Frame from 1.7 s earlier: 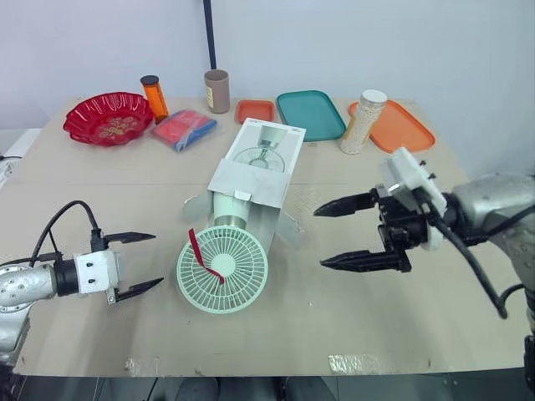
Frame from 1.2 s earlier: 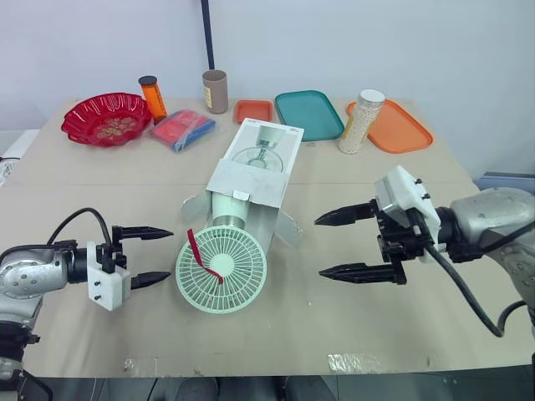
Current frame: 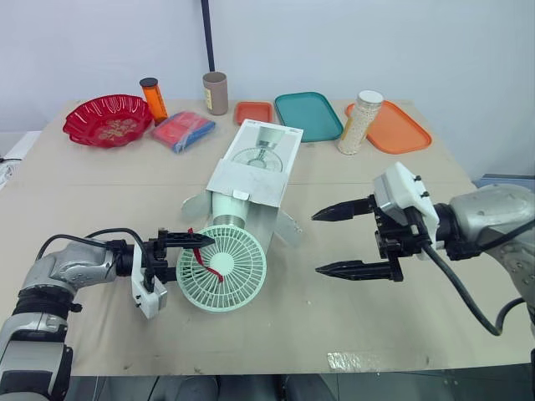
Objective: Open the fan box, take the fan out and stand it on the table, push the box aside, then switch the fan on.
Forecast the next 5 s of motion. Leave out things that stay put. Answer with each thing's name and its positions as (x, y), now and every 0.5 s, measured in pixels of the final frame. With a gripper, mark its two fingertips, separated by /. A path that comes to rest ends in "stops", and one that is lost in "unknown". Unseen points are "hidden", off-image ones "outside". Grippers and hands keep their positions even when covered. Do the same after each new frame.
mint green desk fan: (223, 253) (226, 248) (228, 238) (229, 217) (222, 215) (200, 196) (150, 161) (101, 157) (76, 164) (90, 168) (100, 168)
left gripper: (215, 241)/(206, 272) (216, 237)/(208, 262) (216, 225)/(209, 248) (213, 200)/(209, 228) (196, 197)/(204, 229) (158, 184)/(192, 211) (111, 167)/(150, 181) (60, 166)/(101, 175) (36, 170)/(76, 178) (55, 174)/(92, 182) (71, 174)/(105, 181)
right gripper: (311, 218)/(315, 269) (310, 218)/(314, 268) (311, 214)/(313, 263) (313, 205)/(310, 251) (317, 206)/(312, 251) (314, 206)/(309, 251) (302, 205)/(299, 251) (297, 205)/(295, 251) (294, 205)/(293, 251) (286, 187)/(279, 229) (278, 169)/(265, 207)

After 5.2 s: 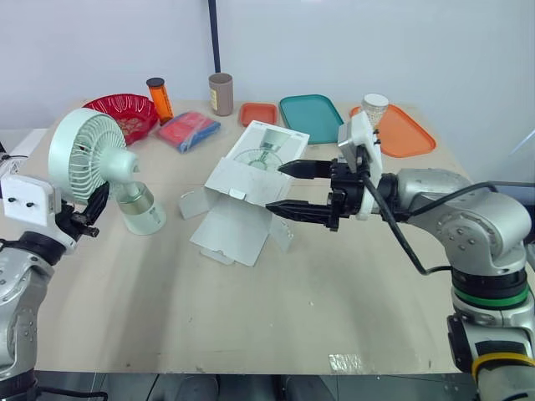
left gripper: (74, 174)/(109, 181) (80, 175)/(114, 181) (82, 173)/(115, 180) (76, 177)/(127, 187) (78, 181)/(132, 192) (80, 185)/(135, 196) (74, 228)/(118, 242) (74, 263)/(107, 282) (137, 232)/(162, 266) (161, 224)/(185, 259) (172, 218)/(197, 250)
right gripper: (278, 169)/(265, 206) (277, 170)/(266, 208) (278, 170)/(266, 209) (280, 171)/(268, 209) (280, 171)/(269, 210) (280, 171)/(269, 211) (277, 185)/(265, 223) (276, 197)/(261, 234) (277, 194)/(255, 218) (273, 197)/(253, 212) (272, 199)/(258, 208)

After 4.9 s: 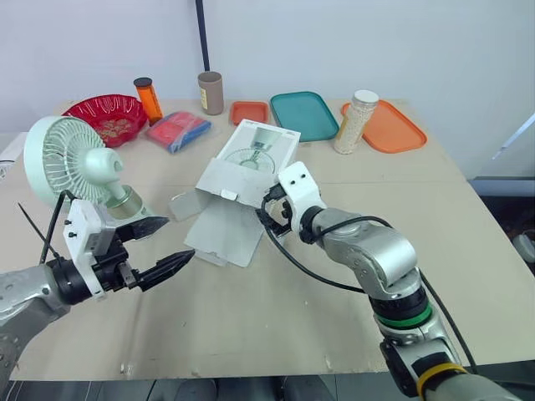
white cardboard fan box: (248, 187) (249, 185) (252, 184) (256, 187) (261, 191) (292, 197) (368, 222) (406, 240) (426, 245) stops
left gripper: (170, 219)/(196, 251) (180, 215)/(205, 246) (186, 204)/(212, 232) (189, 200)/(216, 228) (192, 197)/(219, 224) (206, 197)/(233, 223) (226, 200)/(247, 230) (236, 209)/(253, 244) (242, 215)/(253, 254) stops
right gripper: (271, 200)/(255, 210) (278, 195)/(273, 203) (273, 194)/(270, 201) (281, 197)/(279, 204) (289, 199)/(288, 206) (333, 213)/(332, 220) (425, 236)/(423, 245) (465, 252)/(466, 260) (484, 257)/(486, 266) (476, 257)/(478, 263) (463, 235)/(454, 248)

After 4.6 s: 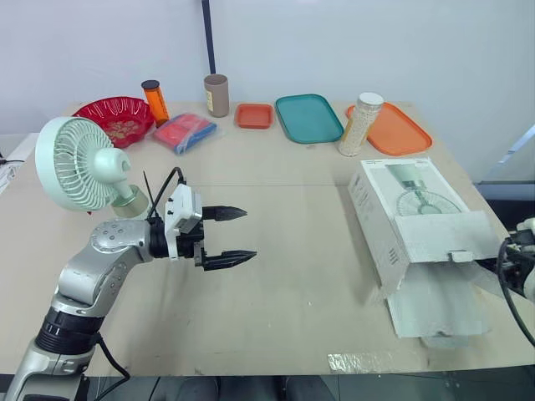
white cardboard fan box: (424, 246) (425, 243) (427, 239) stops
left gripper: (247, 213)/(257, 252) (245, 212)/(255, 251) (242, 211)/(252, 250) (239, 211)/(250, 248) (211, 231)/(232, 267) (141, 244)/(178, 268) (75, 246)/(126, 259) (40, 209)/(94, 218) (47, 193)/(99, 196) (51, 184)/(102, 187) (56, 183)/(97, 186)
right gripper: (473, 257)/(475, 262) (461, 229)/(448, 244) (448, 202)/(422, 226) (436, 174)/(395, 207) (352, 178)/(332, 221) (318, 179)/(304, 220) (290, 180)/(279, 218) (284, 180)/(272, 218) (282, 181)/(268, 220) (282, 184)/(267, 223) (282, 186)/(267, 225)

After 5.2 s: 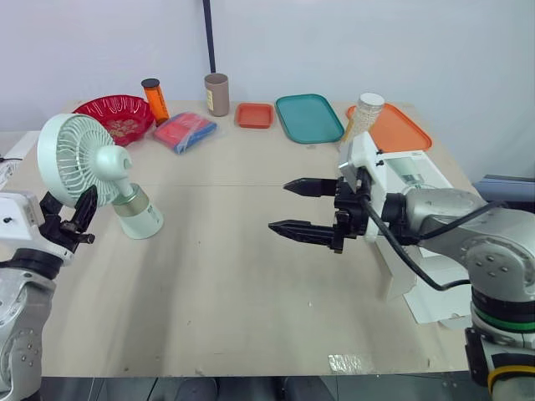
mint green desk fan: (95, 172) (116, 160) (137, 148) (168, 148) (206, 156) (207, 164) stops
left gripper: (59, 183)/(95, 185) (79, 169)/(115, 172) (99, 156)/(135, 158) (131, 154)/(166, 158) (171, 160)/(204, 165) (173, 165)/(205, 173) stops
right gripper: (283, 187)/(267, 226) (284, 188)/(267, 225) (286, 189)/(267, 223) (276, 182)/(254, 214) (259, 170)/(232, 198) (248, 166)/(220, 192) (241, 169)/(215, 193) (238, 171)/(214, 194) (237, 172)/(213, 194) (234, 173)/(214, 193) (232, 175)/(216, 191)

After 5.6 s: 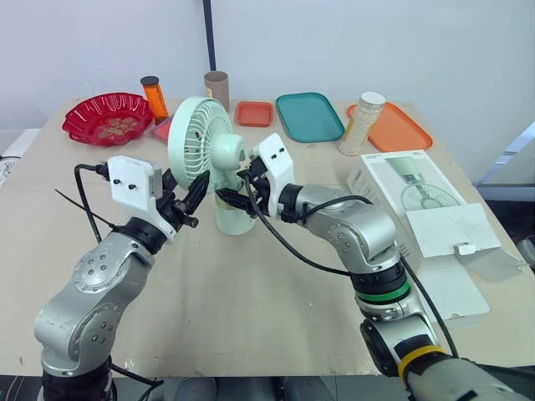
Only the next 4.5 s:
mint green desk fan: (211, 160) (211, 160) (211, 163) (212, 166) (212, 169) (215, 171) (217, 173) (218, 187) (218, 204) (217, 217)
left gripper: (177, 163)/(209, 170) (177, 163)/(210, 170) (176, 160)/(213, 170) (175, 158)/(216, 170) (174, 155)/(220, 170) (146, 165)/(192, 183) (118, 174)/(164, 196) (138, 196)/(172, 223) (165, 216)/(187, 249) (177, 226)/(194, 261)
right gripper: (231, 174)/(215, 190) (231, 174)/(214, 191) (231, 175)/(218, 190) (231, 177)/(222, 189) (232, 178)/(226, 187) (234, 180)/(228, 190) (236, 182)/(230, 192) (239, 199)/(233, 209) (239, 216)/(233, 226) (238, 226)/(232, 238)

